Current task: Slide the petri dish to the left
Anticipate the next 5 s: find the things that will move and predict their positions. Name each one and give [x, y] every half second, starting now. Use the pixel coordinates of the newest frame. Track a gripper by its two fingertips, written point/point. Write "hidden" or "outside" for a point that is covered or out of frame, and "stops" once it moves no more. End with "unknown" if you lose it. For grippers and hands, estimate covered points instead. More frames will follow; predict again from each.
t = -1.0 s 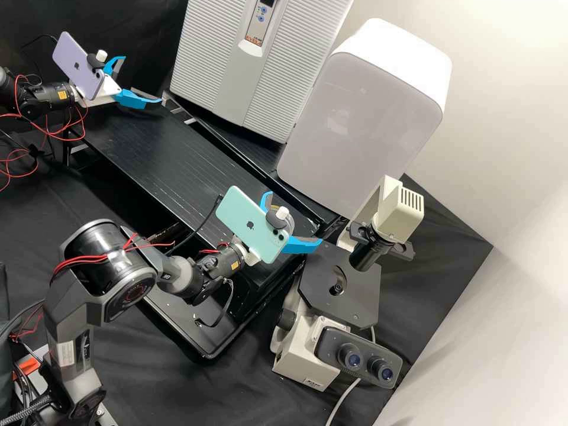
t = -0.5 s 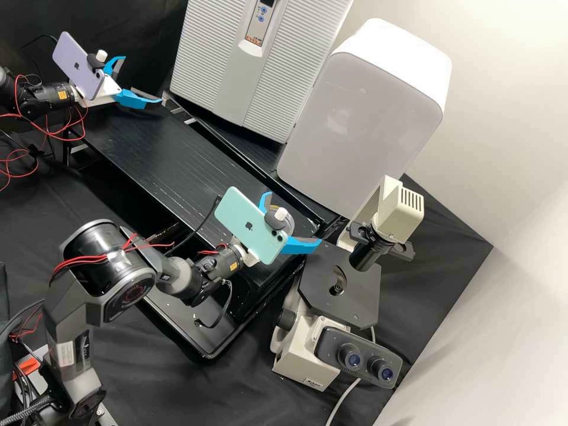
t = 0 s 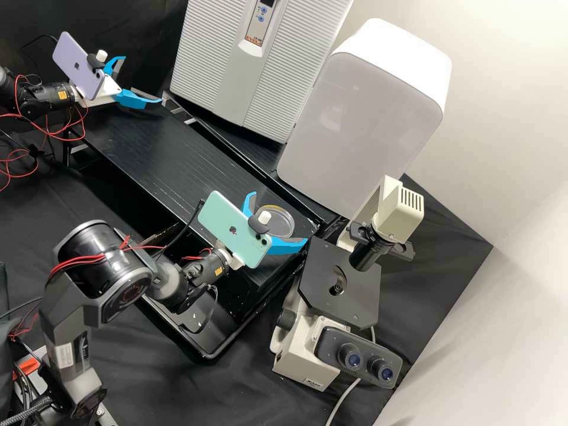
clear petri dish: [273, 223] [273, 223] [273, 223] [273, 223] [272, 221] [271, 218] [246, 190] [222, 169] [201, 153] [188, 146] [178, 141]
robot's right gripper: [305, 243]/[254, 196] [299, 253]/[250, 206] [295, 244]/[247, 198] [291, 238]/[253, 203] [291, 239]/[253, 203] [290, 236]/[251, 201] [270, 207]/[228, 175] [246, 171]/[200, 141] [226, 155]/[178, 129] [202, 139]/[152, 115] [198, 136]/[148, 113]

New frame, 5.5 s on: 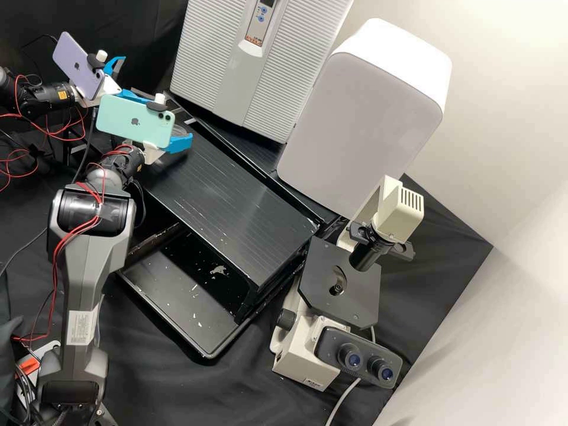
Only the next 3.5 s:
clear petri dish: [167, 136] [157, 130] [151, 126] [149, 127] [146, 130] stops
robot's right gripper: [192, 136]/[143, 118] [178, 123]/[126, 109] [177, 122]/[125, 108] [180, 124]/[114, 107] [180, 124]/[114, 107] [177, 130]/[110, 115] [185, 142]/[118, 123] [189, 172]/[119, 142]

